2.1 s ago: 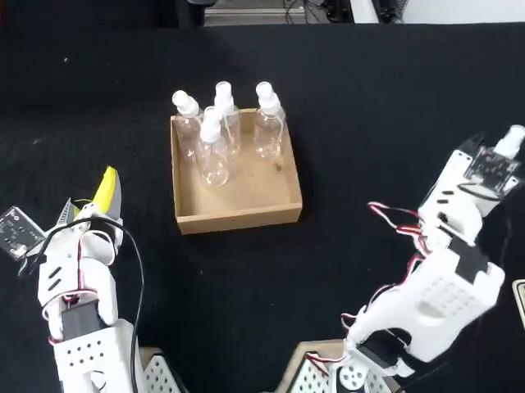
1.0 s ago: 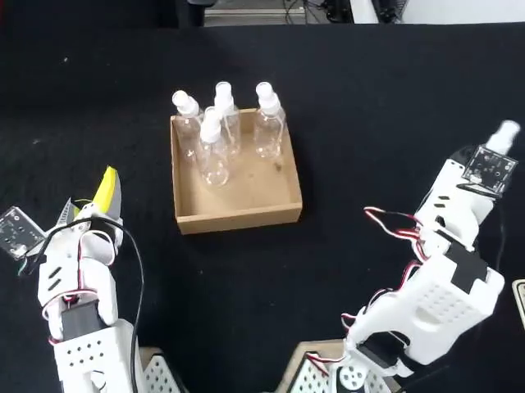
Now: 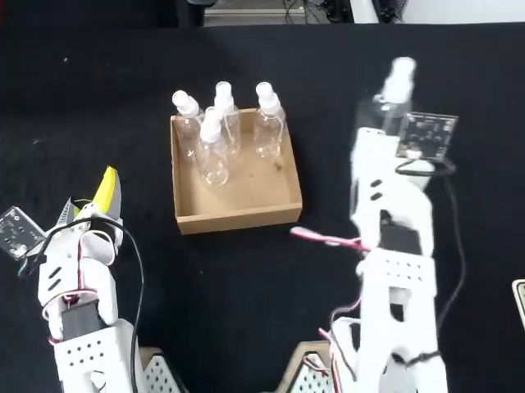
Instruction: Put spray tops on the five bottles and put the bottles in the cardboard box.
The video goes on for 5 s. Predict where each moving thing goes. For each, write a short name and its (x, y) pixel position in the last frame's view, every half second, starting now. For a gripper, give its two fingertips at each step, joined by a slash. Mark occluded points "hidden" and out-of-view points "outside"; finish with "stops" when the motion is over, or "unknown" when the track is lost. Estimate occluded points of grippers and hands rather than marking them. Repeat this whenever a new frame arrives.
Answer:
clear spray bottle: (390, 111) (346, 124) (303, 137) (274, 147) (270, 149) (268, 149) (266, 152) (263, 154) (250, 156) (249, 154) (264, 152)
clear spray bottle: (268, 123) (268, 123) (268, 123) (268, 123) (268, 123) (268, 123) (268, 123) (268, 123) (265, 120) (259, 120) (258, 120)
right gripper: (365, 100)/(407, 108) (321, 115)/(363, 116) (278, 129)/(319, 123) (251, 141)/(290, 131) (248, 147)/(284, 137) (248, 148)/(282, 138) (245, 149)/(281, 138) (238, 151)/(288, 138) (233, 151)/(272, 138) (235, 150)/(269, 136) (252, 147)/(288, 134)

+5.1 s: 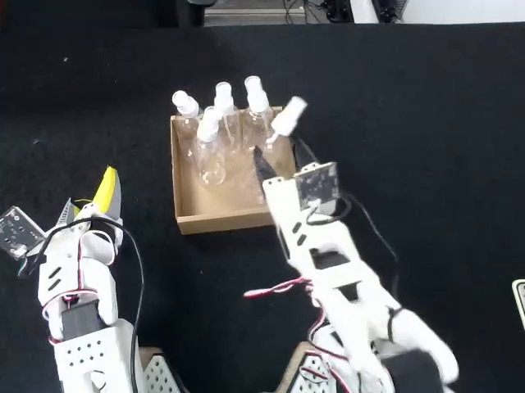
clear spray bottle: (267, 152) (354, 132) (431, 170) (458, 170) (469, 158) (470, 160) (461, 160) (456, 156) (461, 154) (461, 158) (461, 159)
right gripper: (256, 146)/(293, 133) (343, 123)/(386, 119) (418, 153)/(452, 156) (446, 153)/(479, 160) (461, 136)/(494, 146) (462, 134)/(497, 148) (452, 136)/(490, 150) (447, 134)/(485, 147) (449, 134)/(490, 147) (447, 140)/(496, 159) (440, 145)/(491, 167)

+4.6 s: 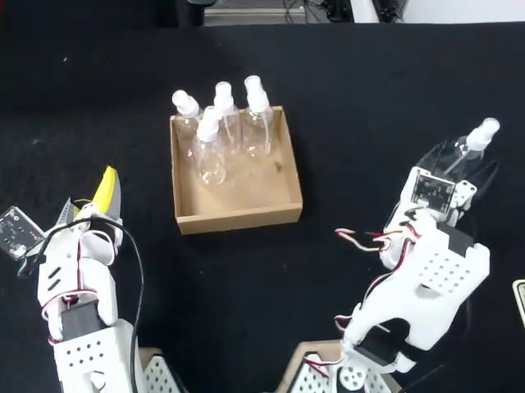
clear spray bottle: (461, 159) (461, 159) (461, 159) (461, 159) (422, 145) (383, 132) (331, 131) (290, 139) (280, 146) (277, 152) (274, 156)
right gripper: (446, 142)/(497, 162) (439, 146)/(490, 169) (441, 142)/(491, 165) (445, 138)/(492, 158) (403, 126)/(452, 138) (362, 114)/(412, 118) (309, 117)/(356, 114) (268, 131)/(310, 122) (258, 138)/(296, 127) (255, 144)/(292, 132) (253, 148)/(288, 135)

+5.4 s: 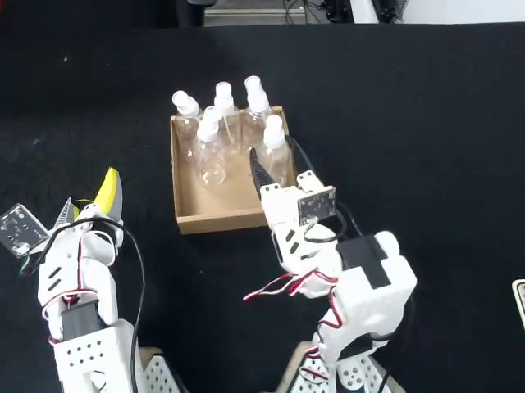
left gripper: (112, 169)/(70, 197) (112, 169)/(70, 197) (112, 169)/(70, 197) (112, 169)/(70, 197) (112, 169)/(70, 197) (112, 169)/(70, 197) (112, 169)/(70, 197) (112, 169)/(70, 197) (112, 169)/(70, 197) (104, 180)/(84, 193) (104, 186)/(96, 190)
right gripper: (252, 147)/(287, 135) (251, 145)/(286, 134) (251, 148)/(286, 137) (251, 148)/(285, 138) (256, 146)/(296, 136) (258, 147)/(300, 139) (254, 151)/(313, 141) (250, 153)/(314, 140) (256, 155)/(304, 142) (302, 150)/(325, 144) (330, 160)/(341, 160)

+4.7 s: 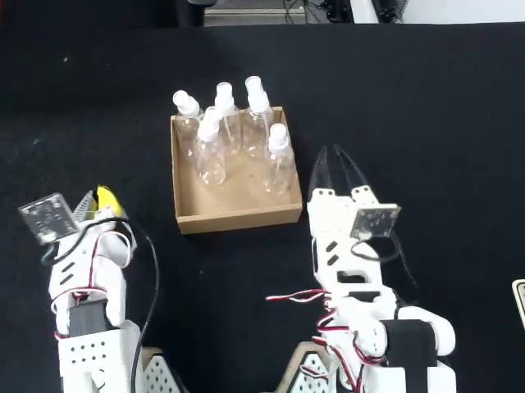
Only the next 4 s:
left gripper: (100, 186)/(92, 191) (106, 187)/(98, 190) (114, 198)/(107, 201) (123, 210)/(115, 213) (131, 221)/(123, 224) (140, 254)/(133, 255) (146, 257)/(138, 258) stops
right gripper: (325, 147)/(336, 145) (334, 170)/(345, 170) (339, 193)/(349, 193) (344, 216)/(354, 216) (349, 239)/(358, 239) (348, 244)/(358, 244) stops

